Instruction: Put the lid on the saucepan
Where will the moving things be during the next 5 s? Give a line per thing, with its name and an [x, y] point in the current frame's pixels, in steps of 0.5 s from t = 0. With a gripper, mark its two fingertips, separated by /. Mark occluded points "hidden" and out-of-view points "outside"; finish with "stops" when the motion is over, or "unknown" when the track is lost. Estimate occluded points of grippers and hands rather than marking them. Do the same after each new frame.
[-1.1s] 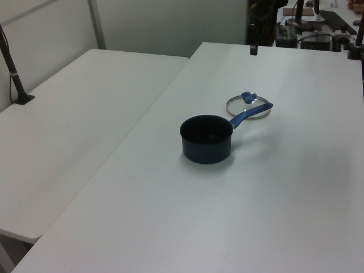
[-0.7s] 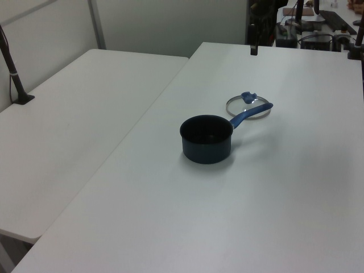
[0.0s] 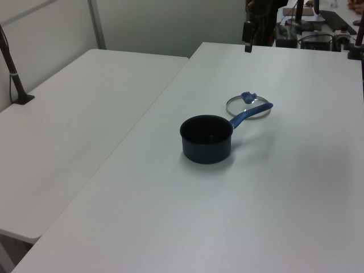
glass lid with blue knob: [249, 106] [249, 106] [249, 106] [249, 106] [247, 105] [239, 94] [225, 92] [213, 113] [210, 124] [205, 127] [203, 127]
gripper: [259, 42]/[248, 52] [250, 55]/[240, 65] [247, 74]/[242, 85] [253, 90]/[250, 102] [251, 94]/[249, 102] [245, 82]/[242, 89] [233, 76]/[228, 83] [219, 102]/[215, 111] [217, 111]/[214, 120] [211, 114]/[207, 124] [210, 115]/[206, 125]

